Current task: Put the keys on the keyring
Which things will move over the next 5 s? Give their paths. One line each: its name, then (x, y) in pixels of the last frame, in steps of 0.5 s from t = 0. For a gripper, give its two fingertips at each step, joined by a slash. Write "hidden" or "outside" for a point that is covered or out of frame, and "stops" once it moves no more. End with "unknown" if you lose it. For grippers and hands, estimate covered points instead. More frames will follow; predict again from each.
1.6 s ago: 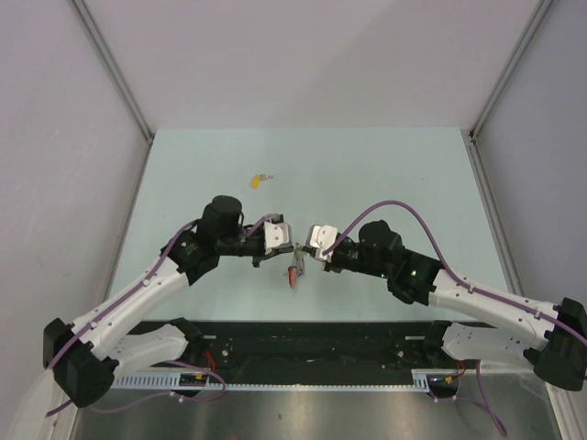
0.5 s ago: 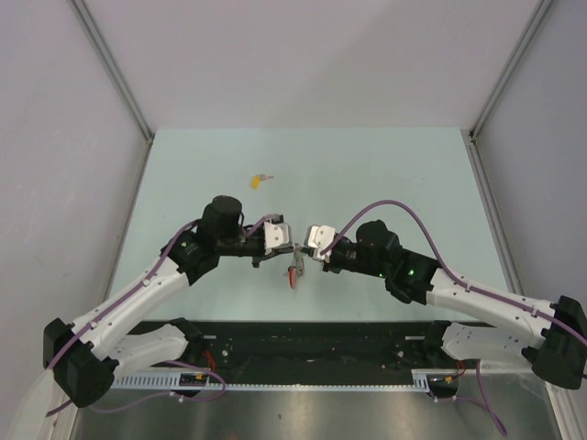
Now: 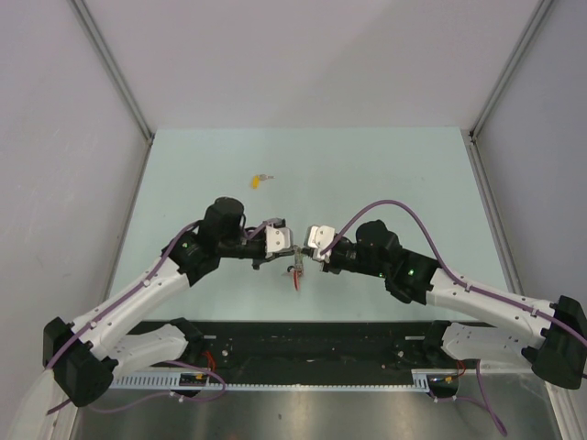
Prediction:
robot's right gripper: (302, 250)/(302, 250) (299, 260)/(299, 260) (300, 259)/(300, 259) (302, 257)/(302, 257) (301, 256)/(301, 256) (302, 254)/(302, 253) (305, 251)/(308, 240) (305, 253)/(308, 241) (303, 254)/(304, 248) (303, 250)/(303, 250) (300, 246)/(300, 246)

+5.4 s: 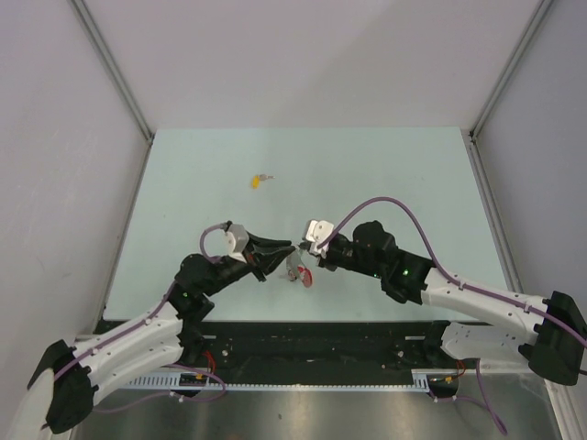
robot's left gripper: (292, 243)/(294, 246) (287, 239)/(294, 250) (286, 244)/(289, 254) (295, 253)/(296, 260) (299, 258)/(299, 259) (295, 253)/(295, 253) (295, 247)/(295, 247) (286, 245)/(290, 251) (292, 238)/(298, 253) (294, 251)/(296, 265) (298, 255)/(298, 261)
robot's right gripper: (300, 245)/(300, 245) (301, 251)/(301, 251) (302, 255)/(302, 255) (302, 255)/(302, 255) (302, 255)/(302, 255) (302, 252)/(302, 252) (297, 254)/(297, 254) (300, 250)/(300, 250) (300, 257)/(300, 257) stops

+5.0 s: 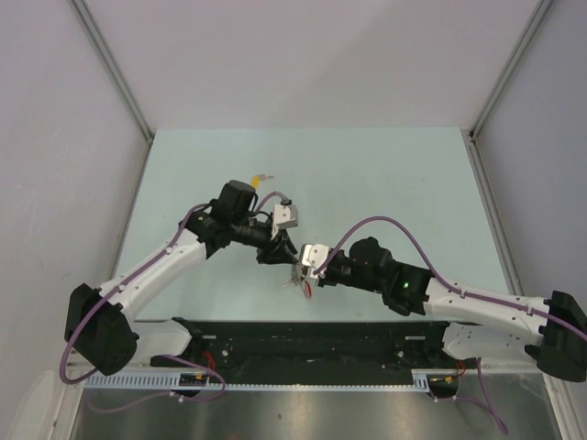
red-handled metal keyring with keys: (302, 278) (300, 275) (300, 273) (300, 274) (303, 273) (303, 276) (304, 277) (305, 276) (304, 272) (310, 263) (336, 231)
robot's left gripper: (297, 254)/(298, 261) (297, 258)/(297, 258) (296, 252)/(296, 252) (289, 248)/(292, 253) (288, 243)/(296, 258) (295, 246)/(297, 264) (299, 255)/(299, 263) (299, 260)/(299, 260) (296, 250)/(298, 256) (267, 214)/(288, 239) (217, 206)/(250, 215)
robot's right gripper: (300, 260)/(300, 260) (302, 258)/(302, 258) (300, 258)/(300, 258) (302, 254)/(302, 254) (303, 256)/(303, 256) (304, 260)/(304, 260) (304, 260)/(304, 260) (305, 260)/(305, 260) (306, 258)/(306, 258) (316, 242)/(316, 242) (346, 202)/(346, 202)

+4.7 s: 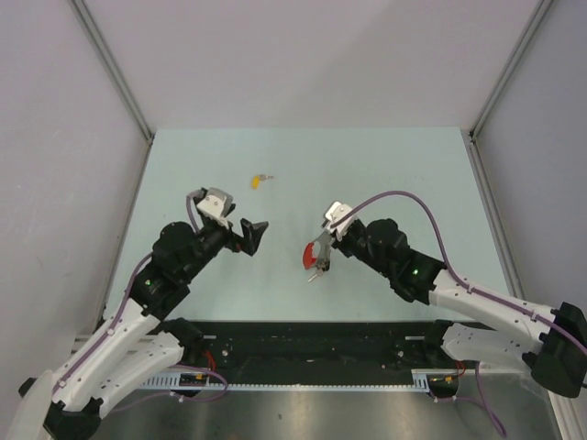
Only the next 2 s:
red-handled metal keyring with keys: (317, 253) (355, 209) (366, 213) (366, 229) (369, 229)
robot's left gripper: (236, 205)/(266, 221) (208, 209)/(241, 214) (182, 212)/(217, 210) (160, 219)/(196, 213) (151, 223)/(187, 214)
robot's right gripper: (328, 224)/(328, 224) (371, 176)/(371, 176) (375, 211)/(375, 211) (361, 241)/(389, 239) (408, 207)/(442, 211)

